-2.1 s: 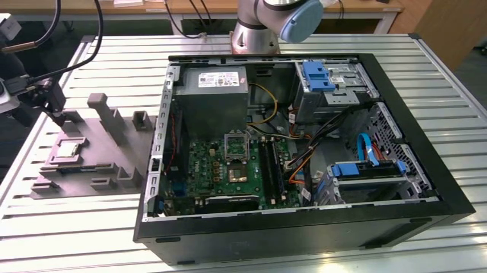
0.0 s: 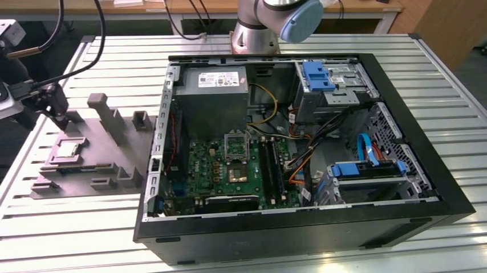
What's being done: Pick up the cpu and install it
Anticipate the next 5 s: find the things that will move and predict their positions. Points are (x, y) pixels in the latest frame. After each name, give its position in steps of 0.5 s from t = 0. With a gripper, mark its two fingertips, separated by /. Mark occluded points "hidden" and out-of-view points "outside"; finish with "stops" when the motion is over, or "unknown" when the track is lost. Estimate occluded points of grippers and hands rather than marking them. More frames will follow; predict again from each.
gripper: (66, 132)/(38, 134) (69, 133)/(41, 135) (72, 136)/(44, 138) (74, 138)/(46, 140) (74, 139)/(47, 141) (74, 140)/(47, 141) (74, 140)/(47, 141) (73, 140)/(48, 141) (73, 141)/(50, 143) (75, 143)/(52, 145) (77, 146)/(55, 147)

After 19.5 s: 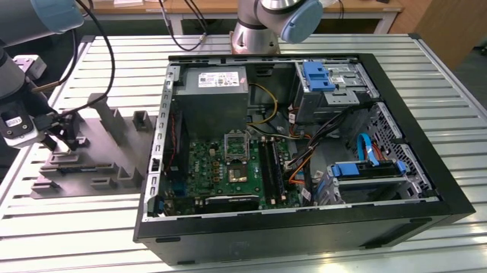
silver square CPU chip: (64, 146) (63, 146) (63, 145) (62, 145) (62, 144) (61, 143) (60, 143) (59, 142) (58, 141) stops

